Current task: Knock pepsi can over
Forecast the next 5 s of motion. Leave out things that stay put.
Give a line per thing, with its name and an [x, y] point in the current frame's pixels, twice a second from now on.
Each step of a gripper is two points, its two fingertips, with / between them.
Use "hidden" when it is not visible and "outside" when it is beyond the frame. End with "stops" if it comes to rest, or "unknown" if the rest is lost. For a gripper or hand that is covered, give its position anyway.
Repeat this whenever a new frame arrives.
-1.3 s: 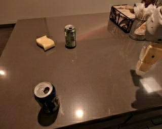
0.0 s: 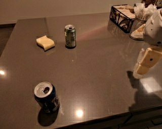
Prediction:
blue pepsi can: [47, 98] [47, 98] [47, 98] [47, 98] [47, 98] [47, 98] [47, 98] [47, 98] [47, 98] [50, 93] [60, 84]
robot gripper: [136, 77]/[131, 35] [118, 91]/[113, 45] [100, 106]/[94, 54] [82, 115]/[78, 60] [65, 113]/[66, 59] [48, 111]/[55, 58] [42, 114]/[49, 61] [42, 120]/[45, 66] [36, 118]/[38, 74] [39, 106]/[41, 77] [50, 90]/[51, 72]

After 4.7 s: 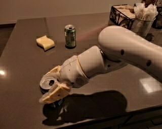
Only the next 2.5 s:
blue pepsi can: [52, 92] [65, 79] [77, 71] [85, 67] [89, 63] [89, 63]
robot gripper: [40, 101]/[42, 78] [55, 85]/[56, 68] [68, 77]/[68, 62] [77, 73]/[76, 60] [82, 71]/[81, 59] [83, 72]/[82, 60]

